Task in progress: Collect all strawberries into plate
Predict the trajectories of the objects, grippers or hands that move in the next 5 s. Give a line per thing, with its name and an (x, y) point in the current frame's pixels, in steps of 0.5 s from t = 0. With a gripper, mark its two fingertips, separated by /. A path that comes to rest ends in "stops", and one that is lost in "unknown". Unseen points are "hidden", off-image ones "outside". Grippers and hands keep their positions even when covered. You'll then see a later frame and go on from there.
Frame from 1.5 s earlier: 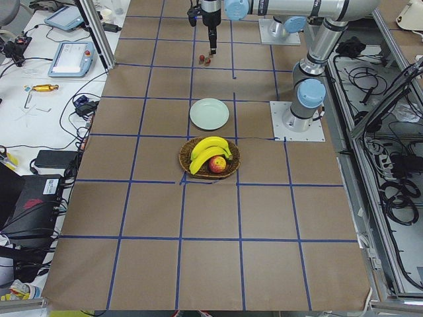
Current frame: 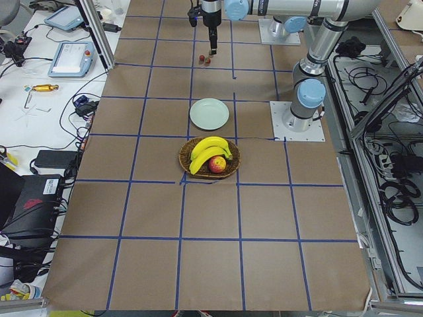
small red strawberry: (211, 53) (211, 53) (211, 53) (211, 53) (211, 53) (211, 53) (211, 53) (209, 51) (205, 46) (203, 49) (202, 56)
robot's right gripper: (214, 7)/outside (213, 17)/(210, 8) (213, 35)/(211, 26) (216, 45)/(214, 37) (214, 50)/(212, 42) (213, 53)/(211, 45) (211, 55)/(209, 47) (211, 54)/(210, 50) (207, 50)/(206, 46) (196, 45)/(196, 42) (198, 54)/(198, 50)

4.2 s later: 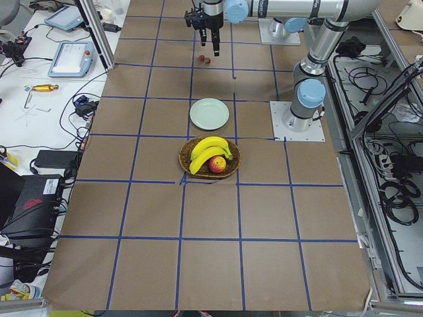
small red strawberry: (204, 44) (203, 51) (201, 58) (202, 64) (204, 70) (208, 75) (211, 80) (214, 83) stops
robot's right gripper: (203, 47)/(202, 43) (196, 46)/(195, 43) (200, 58)/(199, 54) (201, 70)/(200, 66) (204, 74)/(203, 71) (206, 74)/(203, 67) (203, 57)/(200, 48) (197, 46)/(197, 36) (195, 50)/(202, 41) (195, 56)/(203, 48) (195, 59)/(205, 51)

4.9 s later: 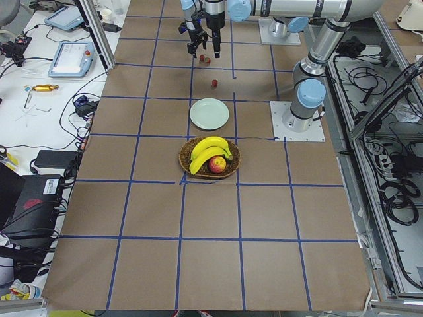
small red strawberry: (202, 58) (202, 58) (202, 58) (201, 57) (199, 53) (192, 43) (195, 54) (199, 65) (203, 76) (203, 79) (203, 81)
robot's right gripper: (195, 58)/(204, 50) (196, 60)/(205, 52) (198, 61)/(206, 54) (200, 60)/(205, 56) (198, 56)/(201, 53) (190, 45)/(194, 43) (194, 61)/(197, 58) (200, 75)/(202, 72) (201, 77)/(205, 71) (201, 68)/(207, 58) (203, 58)/(207, 46)

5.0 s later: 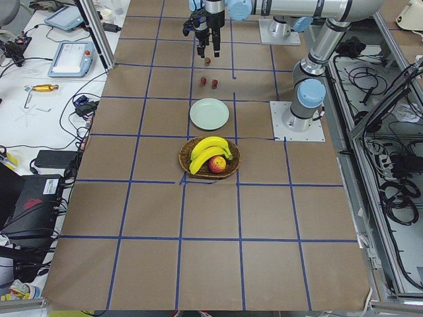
small red-green strawberry: (208, 61) (208, 61) (208, 61) (208, 61) hidden hidden hidden hidden hidden (206, 71) (206, 71)
robot's right gripper: (203, 58)/(207, 46) (209, 59)/(210, 47) (212, 63)/(211, 51) (209, 64)/(208, 53) (207, 64)/(207, 56) (207, 64)/(207, 58) (204, 61)/(203, 57) (197, 62)/(197, 59) (202, 72)/(203, 68) (205, 73)/(205, 68) (206, 65)/(206, 55)

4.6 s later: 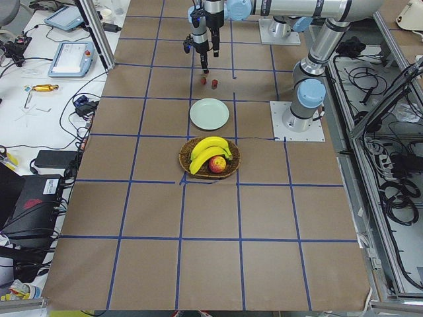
robot's left gripper: (216, 58)/(215, 47) (216, 58)/(215, 47) (215, 58)/(214, 47) (210, 58)/(209, 46) (202, 61)/(202, 49) (198, 67)/(198, 55) (195, 76)/(196, 65) (195, 82)/(193, 71) (197, 84)/(193, 72) (199, 83)/(196, 74) (202, 84)/(198, 75)
robot's right gripper: (206, 73)/(206, 67) (206, 61)/(205, 51) (205, 32)/(204, 21) (205, 9)/outside outside outside outside (208, 1)/outside (209, 1)/outside stops

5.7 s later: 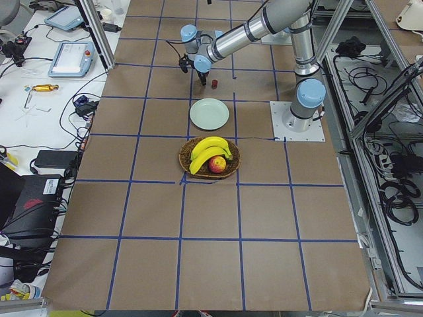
small red strawberry: (203, 81) (202, 79) (201, 85) (200, 95) (204, 102) (207, 110) stops
robot's left gripper: (205, 85)/(201, 78) (204, 83)/(202, 79) (200, 86)/(199, 82) (201, 98)/(201, 93) (206, 112)/(207, 108) (205, 115)/(206, 104) (199, 104)/(202, 94) (202, 87)/(202, 77) (213, 81)/(208, 71) (219, 84)/(210, 77) (217, 87)/(209, 80)

